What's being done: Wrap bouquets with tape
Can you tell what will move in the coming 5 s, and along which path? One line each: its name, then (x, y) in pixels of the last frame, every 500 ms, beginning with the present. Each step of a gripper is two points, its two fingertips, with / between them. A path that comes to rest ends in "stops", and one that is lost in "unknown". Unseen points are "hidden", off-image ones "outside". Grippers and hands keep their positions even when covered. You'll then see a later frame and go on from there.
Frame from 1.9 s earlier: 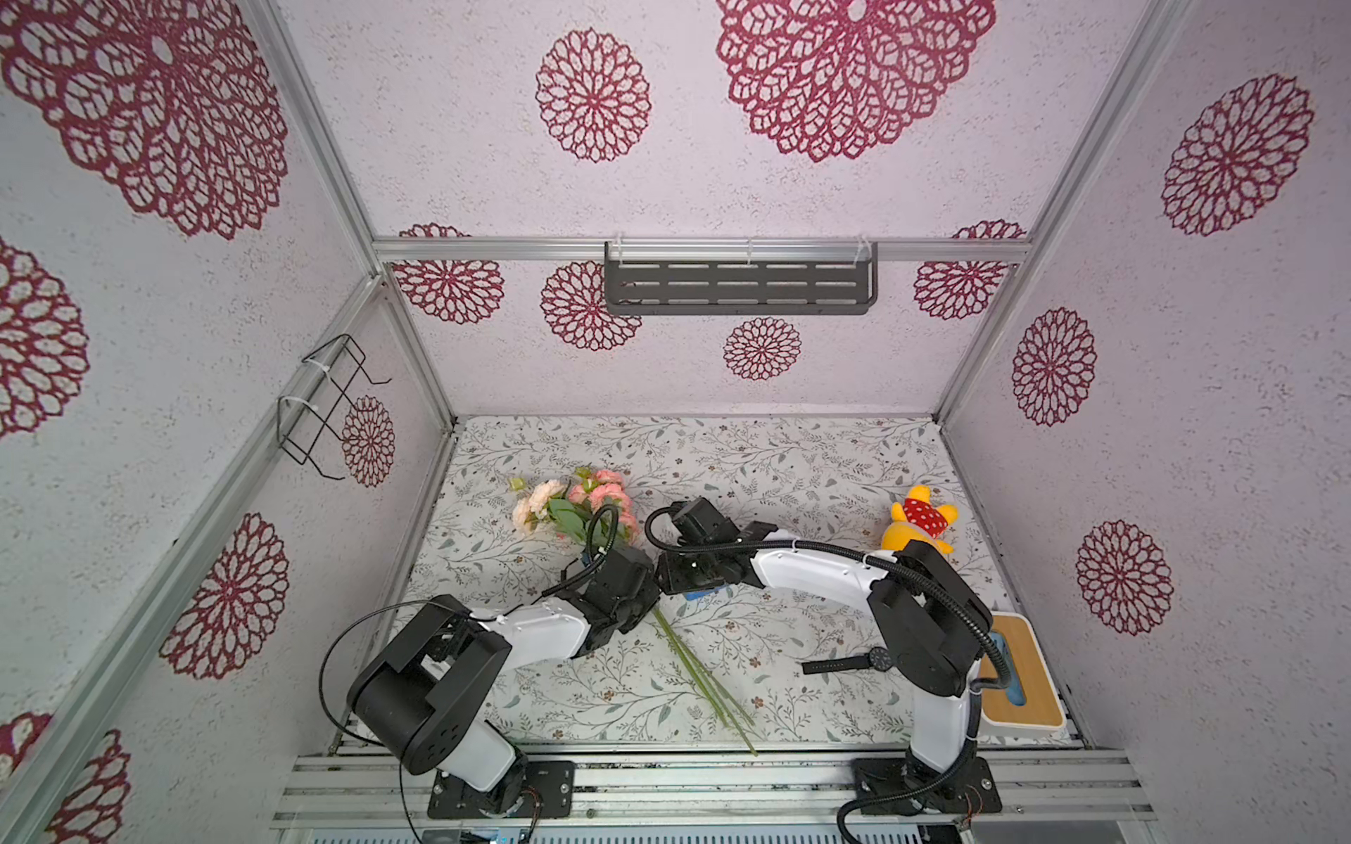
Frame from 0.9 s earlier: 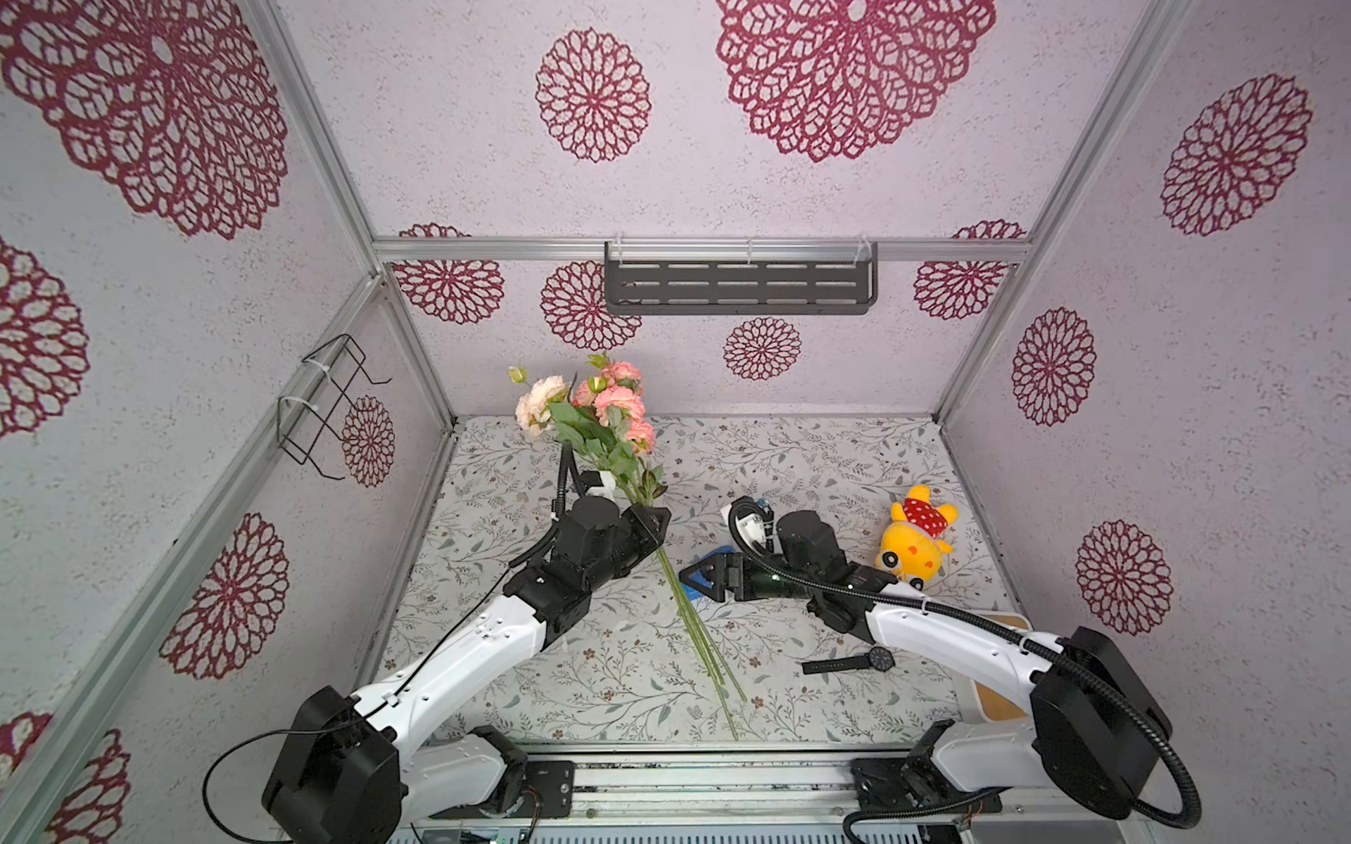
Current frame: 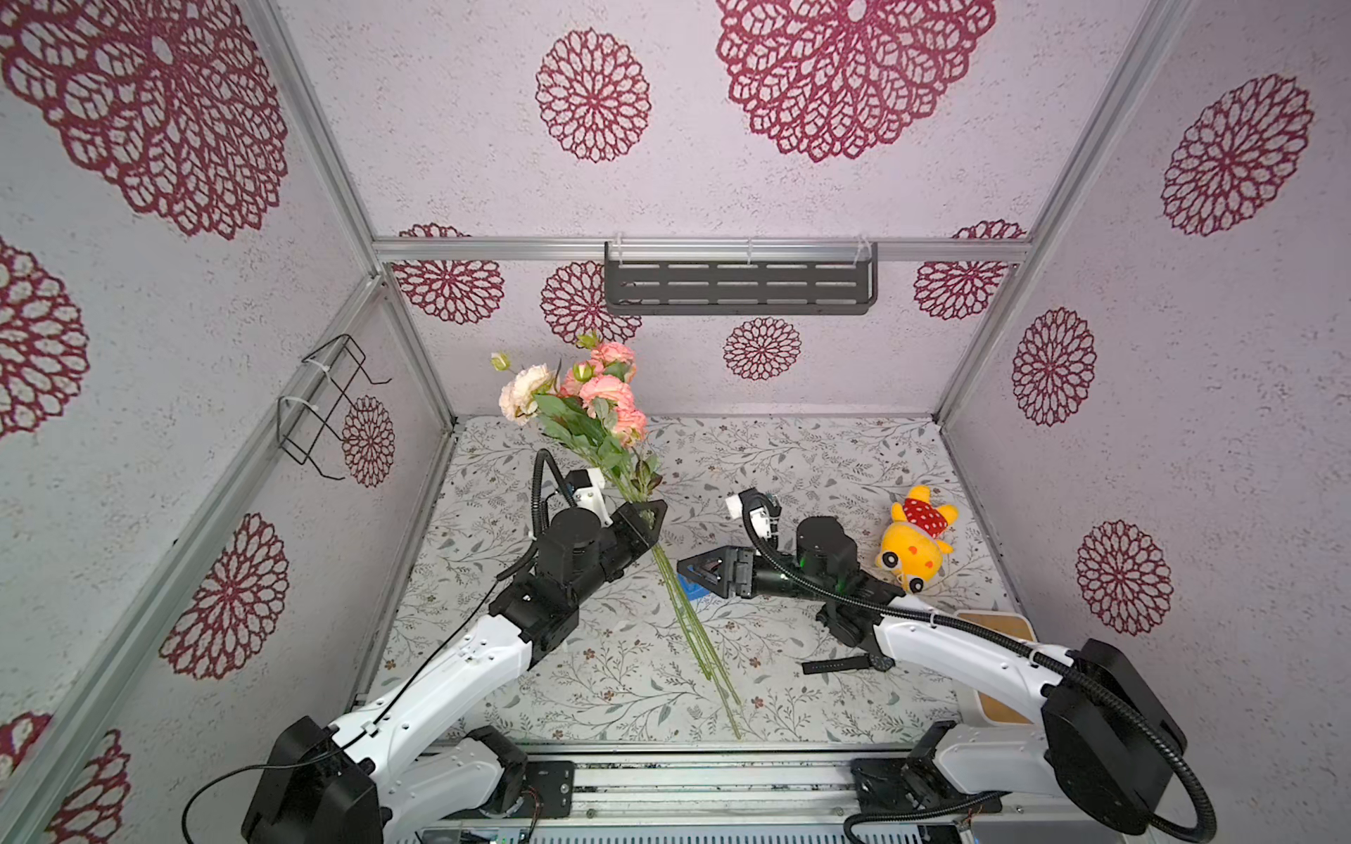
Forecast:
bouquet of pink flowers: (631, 502) (633, 502) (640, 513) (646, 527) (640, 531) (638, 536) (638, 536) (640, 537) (640, 540) (640, 525) (641, 526)
robot's left gripper: (661, 506)/(663, 503) (662, 502)/(665, 499) (647, 519)/(657, 509) (643, 540)/(659, 525) (622, 539)/(646, 513) (629, 553)/(647, 534) (643, 556)/(662, 537) (655, 555)/(665, 545) (653, 550)/(656, 547) (665, 535)/(667, 533) (652, 537)/(664, 523)
robot's right gripper: (677, 567)/(692, 567) (651, 587)/(653, 586) (666, 591)/(668, 590) (671, 601)/(674, 599) (662, 604)/(665, 603) (658, 605)/(661, 603) (660, 605)/(662, 604) (662, 607)/(665, 605) (655, 609)/(680, 597) (652, 596)/(656, 596) (655, 602)/(657, 601)

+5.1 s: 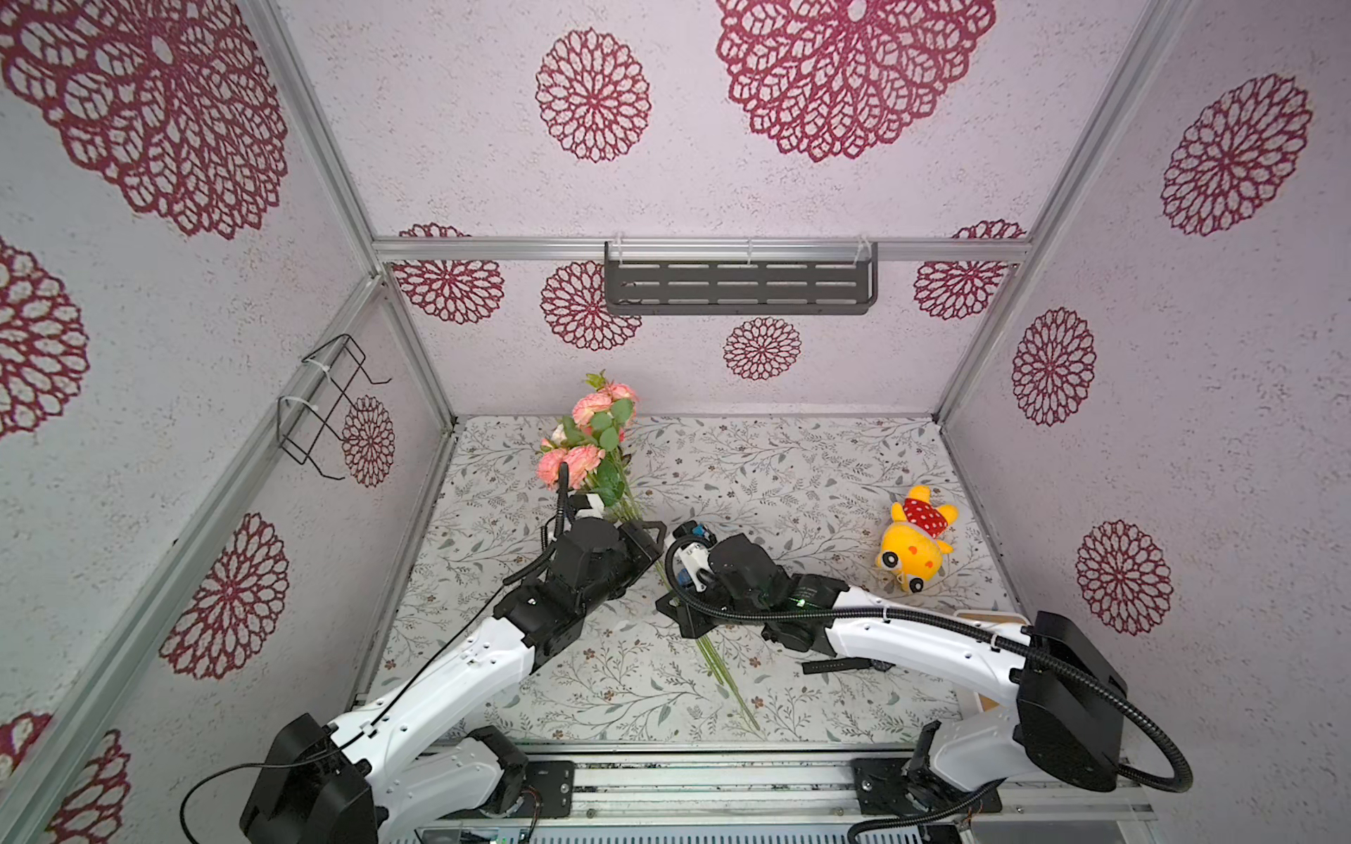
bouquet of pink flowers: (642, 527) (643, 536) (636, 537) (628, 537) (625, 549) (601, 548) (563, 538) (563, 536) (557, 535) stops
robot's left gripper: (651, 541)/(664, 527) (664, 550)/(667, 547) (662, 544)/(664, 541) (646, 548)/(662, 525) (649, 563)/(655, 555) (609, 558)/(611, 555) (573, 541)/(576, 538) (564, 553)/(568, 551) (537, 557)/(580, 536) (492, 527)/(547, 509) (458, 551)/(512, 534)
robot's right gripper: (656, 606)/(659, 604) (667, 606)/(670, 604) (657, 609)/(671, 605) (652, 603)/(656, 601) (665, 613)/(669, 611) (657, 611)/(688, 598) (707, 598)/(740, 590) (730, 594)/(764, 588) (747, 578)/(791, 573) (873, 551)/(913, 565) (896, 540)/(942, 552)

